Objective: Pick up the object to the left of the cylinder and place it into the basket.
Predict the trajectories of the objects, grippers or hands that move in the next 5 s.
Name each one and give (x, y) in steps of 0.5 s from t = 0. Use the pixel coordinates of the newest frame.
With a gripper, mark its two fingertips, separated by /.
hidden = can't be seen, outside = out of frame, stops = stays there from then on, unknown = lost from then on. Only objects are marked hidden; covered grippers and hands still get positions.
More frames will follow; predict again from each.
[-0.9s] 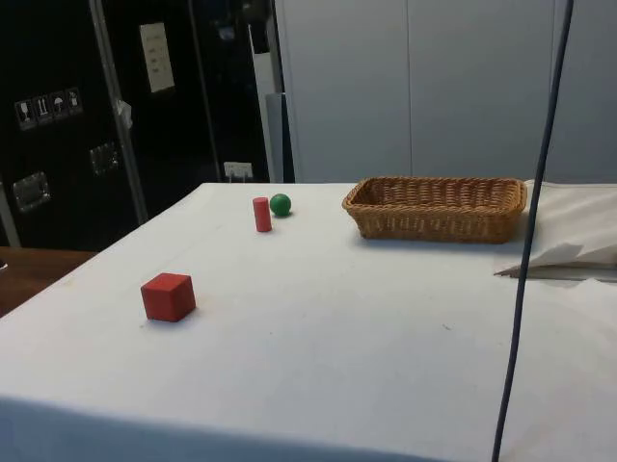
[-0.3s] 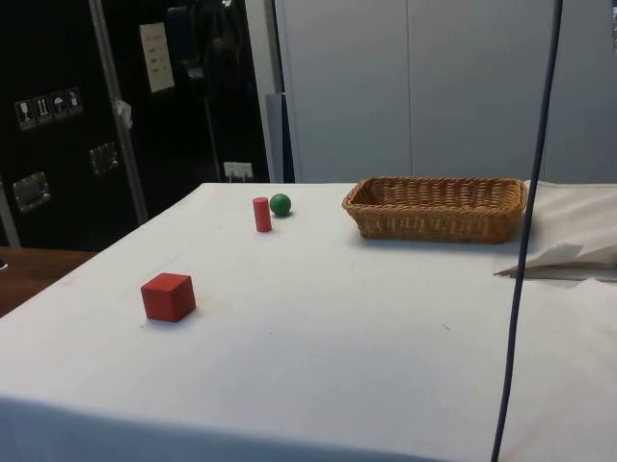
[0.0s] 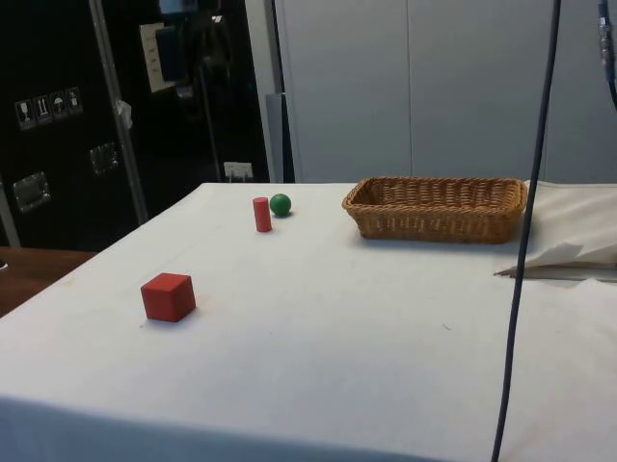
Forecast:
red cube: (169, 297) (169, 297) (169, 297) (169, 297) (169, 297) (169, 297) (169, 297) (169, 297) (165, 300) (177, 282) (200, 260)
black robot gripper: (190, 115)/(224, 103) (158, 152)/(195, 135) (146, 184)/(182, 163) (135, 220)/(174, 195) (134, 250)/(173, 222) (137, 278)/(175, 249) (144, 305)/(181, 275) (148, 308)/(177, 280) (153, 309)/(174, 285) (165, 290)/(186, 267) (190, 267)/(209, 247)

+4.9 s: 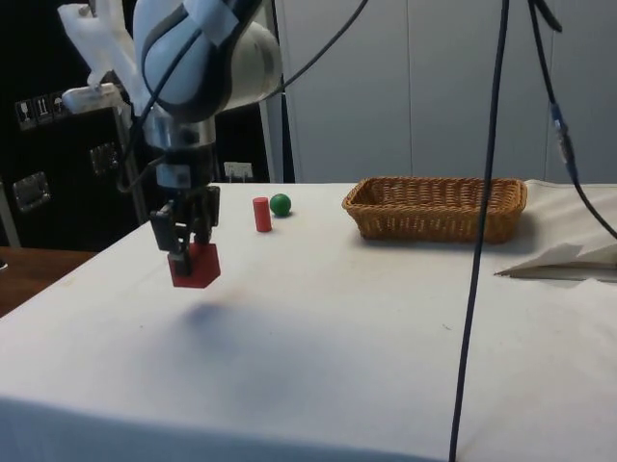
red cube: (194, 265) (226, 241) (257, 224) (291, 210) (317, 195) (341, 182) (361, 175) (377, 169) (391, 167) (400, 172) (404, 182)
black robot gripper: (183, 272)/(202, 251) (216, 247)/(233, 228) (250, 231)/(263, 212) (284, 216)/(296, 197) (311, 201)/(321, 184) (335, 187)/(344, 170) (356, 179)/(363, 164) (373, 172)/(379, 158) (388, 170)/(393, 156) (398, 176)/(401, 162) (399, 184)/(404, 167)

